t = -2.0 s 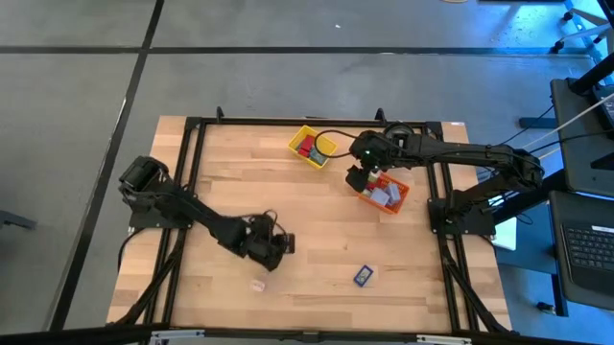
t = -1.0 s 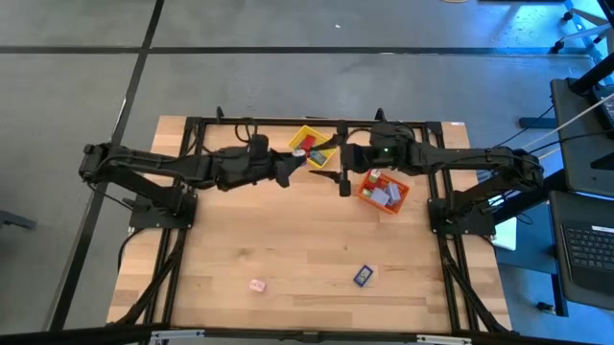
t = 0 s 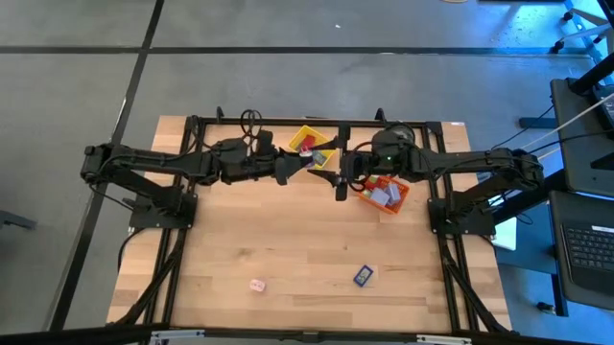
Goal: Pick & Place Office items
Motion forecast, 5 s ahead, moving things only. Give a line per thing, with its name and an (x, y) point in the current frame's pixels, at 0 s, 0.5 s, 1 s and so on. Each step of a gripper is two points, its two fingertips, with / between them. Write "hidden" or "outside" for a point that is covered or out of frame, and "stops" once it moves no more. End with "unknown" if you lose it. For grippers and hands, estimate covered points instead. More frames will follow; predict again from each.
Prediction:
purple block: (306, 158) (307, 164) (308, 170) (341, 172) (360, 181) (380, 190) (392, 195) stops
robot's left gripper: (309, 155)/(312, 157) (310, 159)/(312, 161) (309, 155)/(313, 159) (303, 154)/(310, 159) (302, 157)/(310, 162) (303, 159)/(310, 164) (304, 161)/(311, 166) (299, 202)/(304, 210) (272, 247)/(272, 263) (267, 276)/(264, 293) (258, 277)/(249, 293)
robot's right gripper: (307, 170)/(308, 149) (307, 171)/(308, 158) (308, 176)/(309, 163) (336, 174)/(339, 163) (383, 186)/(387, 177) (378, 186)/(383, 178) (377, 188)/(385, 178) (373, 187)/(382, 175) (362, 184)/(370, 170) (354, 182)/(363, 169) (339, 183)/(349, 173)

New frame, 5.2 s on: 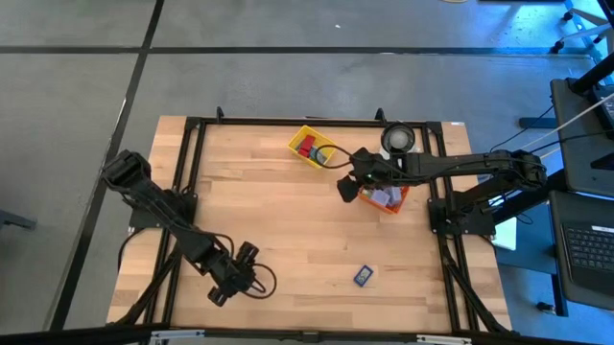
pink block: hidden hidden hidden hidden (290, 178) (293, 180) (306, 189) (315, 193) (319, 193) (319, 193) hidden
robot's left gripper: (254, 274)/(244, 289) (262, 277)/(255, 293) (263, 279)/(261, 288) (287, 255)/(286, 264) (294, 182)/(297, 192) (300, 182)/(303, 191) (314, 190)/(317, 198) (317, 188)/(320, 197) (319, 188)/(322, 197) (317, 184)/(321, 196) (301, 163)/(312, 175)
robot's right gripper: (338, 182)/(349, 174) (338, 183)/(349, 175) (338, 190)/(348, 180) (337, 195)/(347, 185) (317, 215)/(318, 201) (317, 221)/(311, 200) (314, 211)/(310, 189) (312, 202)/(311, 182) (312, 200)/(311, 191) (312, 201)/(311, 193) (330, 189)/(330, 182)

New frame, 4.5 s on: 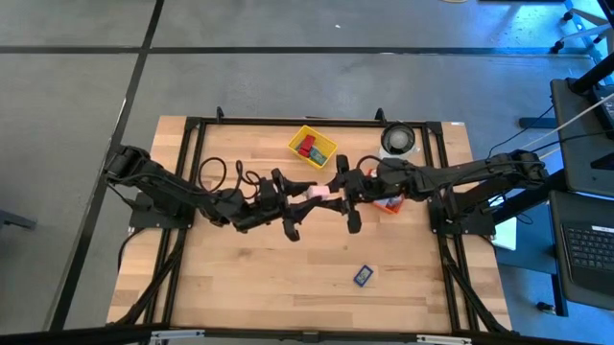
pink block: (319, 193) hidden hidden hidden hidden (381, 183) stops
robot's left gripper: (317, 184)/(321, 196) (301, 163)/(312, 175) (296, 166)/(308, 176) (291, 172)/(304, 183) (290, 172)/(304, 182) (291, 172)/(303, 182) (304, 187)/(313, 199) (319, 235)/(318, 249) (312, 243)/(312, 258) (311, 237)/(313, 252) (310, 235)/(313, 249)
robot's right gripper: (312, 201)/(311, 193) (330, 189)/(330, 182) (376, 179)/(379, 172) (381, 185)/(384, 179) (380, 187)/(386, 177) (373, 200)/(376, 187) (379, 235)/(376, 222) (374, 284)/(366, 271) (365, 291)/(356, 277) stops

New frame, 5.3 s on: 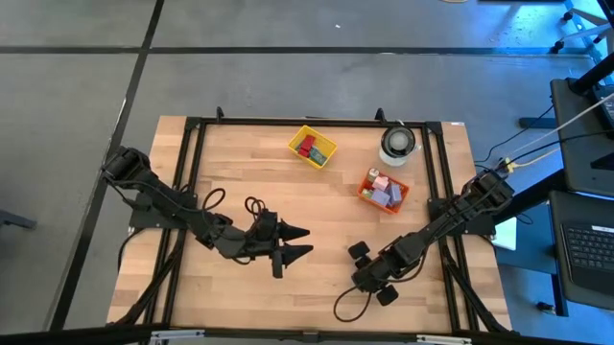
blue block: hidden hidden (336, 173) (329, 166) (321, 156) stops
robot's left gripper: (310, 233)/(313, 247) (309, 229)/(313, 241) (312, 209)/(318, 219) (313, 196)/(320, 205) (313, 194)/(320, 203) (309, 172)/(319, 180) (309, 171)/(319, 179) (306, 171)/(317, 183) (278, 161)/(289, 178) (265, 149)/(276, 165) (253, 140)/(264, 155)
robot's right gripper: (363, 283)/(358, 275) (353, 245)/(350, 235) (331, 189)/(334, 177) (319, 161)/(323, 151) (309, 149)/(313, 141) (311, 149)/(318, 141) (319, 137)/(330, 124) (360, 132)/(368, 117) (387, 145)/(395, 129) (396, 158)/(404, 144) (390, 170)/(398, 159)

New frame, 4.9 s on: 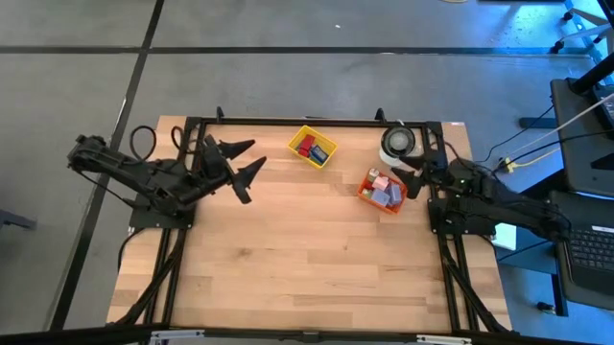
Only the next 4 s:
robot's left gripper: (256, 141)/(267, 157) (241, 141)/(250, 154) (247, 156)/(255, 168) (272, 174)/(281, 184) (279, 165)/(286, 178) (268, 176)/(270, 189) (255, 179)/(255, 191) (250, 178)/(246, 189) (251, 182)/(250, 197)

